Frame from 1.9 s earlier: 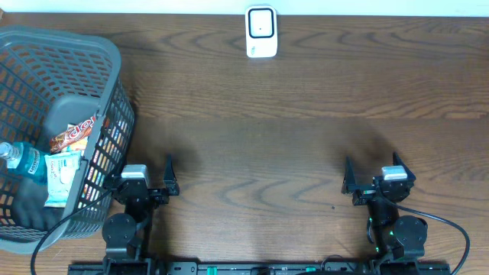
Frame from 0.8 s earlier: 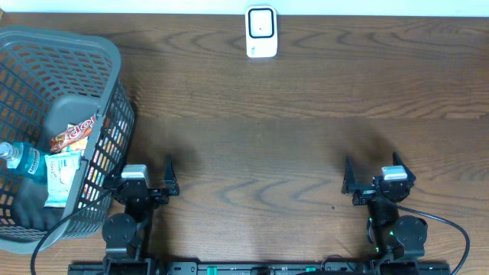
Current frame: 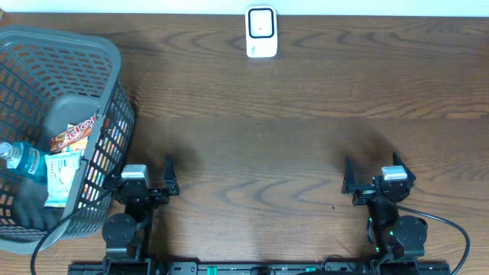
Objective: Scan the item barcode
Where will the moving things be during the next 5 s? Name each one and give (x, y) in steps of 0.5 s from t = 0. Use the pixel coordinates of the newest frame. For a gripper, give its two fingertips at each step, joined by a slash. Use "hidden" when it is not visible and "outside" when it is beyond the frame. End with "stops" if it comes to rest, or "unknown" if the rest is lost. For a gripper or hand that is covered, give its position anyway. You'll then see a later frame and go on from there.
robot's left gripper: (126, 158)/(167, 156) (126, 158)/(167, 156) (126, 158)/(167, 156) (126, 158)/(167, 156) (144, 155)/(183, 162) (144, 132)/(187, 147) (125, 115)/(176, 130) (22, 122)/(80, 97) (7, 130)/(60, 95) outside/(38, 98) outside

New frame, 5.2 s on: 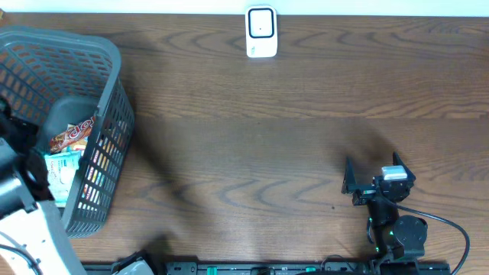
blue mouthwash bottle: (25, 160) (25, 160) (25, 160) (25, 160) (25, 160) (26, 158) (27, 156) (11, 140) (17, 70) (159, 70) (258, 98)
robot's left gripper: outside outside/(12, 134) outside/(22, 147) outside/(22, 150) (5, 176)/(38, 147) (18, 165)/(33, 152) (20, 162)/(30, 153) outside/(5, 138) outside/(3, 82) (150, 68)/(159, 66) (250, 97)/(262, 97)

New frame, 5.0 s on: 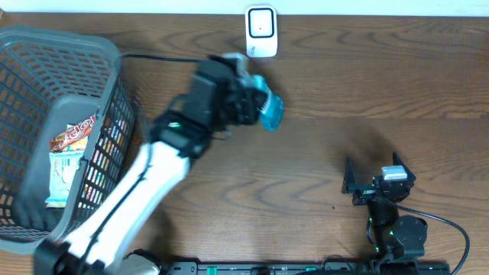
blue mouthwash bottle: (258, 98) hidden hidden hidden hidden (267, 124) stops
robot's left gripper: (250, 97)/(262, 97) (260, 114)/(272, 118) (260, 114)/(273, 116) (257, 117)/(272, 119) (246, 116)/(283, 119) (193, 79)/(244, 81) (42, 87)/(102, 64) outside/(19, 115) (42, 200)/(50, 159) (43, 211)/(49, 171) (61, 209)/(66, 180)

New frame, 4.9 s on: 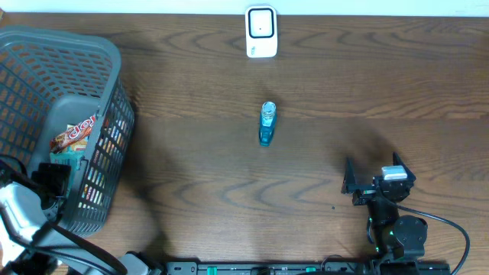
pale teal wipes packet: (66, 179) (63, 174) (35, 105) (136, 93) (226, 122) (278, 145) (285, 154) (282, 160) stops
robot's left gripper: (59, 215)/(65, 177) (63, 188)/(63, 186) (17, 127)/(17, 125) (134, 92)/(135, 92) (208, 128)/(210, 128) (265, 146)/(267, 146) (269, 157)/(277, 157) (264, 158)/(274, 158) (244, 138)/(278, 139) (122, 86)/(170, 74) (21, 162)/(37, 114)

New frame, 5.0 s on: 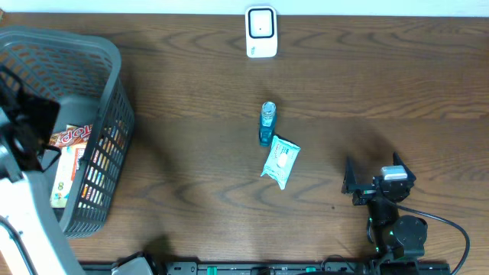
yellow snack bag with blue edges: (84, 167) (84, 167) (84, 167) (84, 167) (78, 165) (58, 159) (23, 95) (96, 50) (192, 108) (221, 128) (231, 136)
red candy bar: (74, 136) (74, 136) (74, 136) (74, 136) (74, 136) hidden (75, 147) stops
robot's left gripper: (21, 162)/(37, 114) (61, 180)/(40, 146) (75, 169)/(45, 147) (93, 172)/(66, 154) (84, 166)/(82, 165) (58, 165)/(57, 162) (10, 115)/(8, 112) (106, 43)/(107, 42) (202, 114)/(205, 113) (218, 134)/(221, 134) (222, 134)/(240, 136)

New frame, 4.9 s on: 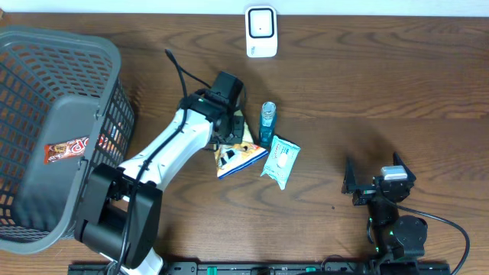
yellow snack bag with blue edges: (231, 136) (232, 138) (232, 139) (232, 142) (215, 143) (210, 143) (212, 144) (218, 144) (219, 147) stops
robot's left gripper: (226, 135)/(231, 135) (216, 134)/(233, 135) (229, 121)/(230, 121) (229, 142)/(230, 142) (215, 141)/(216, 140) (202, 135)/(203, 134) (213, 163)/(214, 162) (225, 154)/(226, 154) (196, 135)/(197, 134) (197, 156)/(198, 155) (143, 97)/(181, 76)

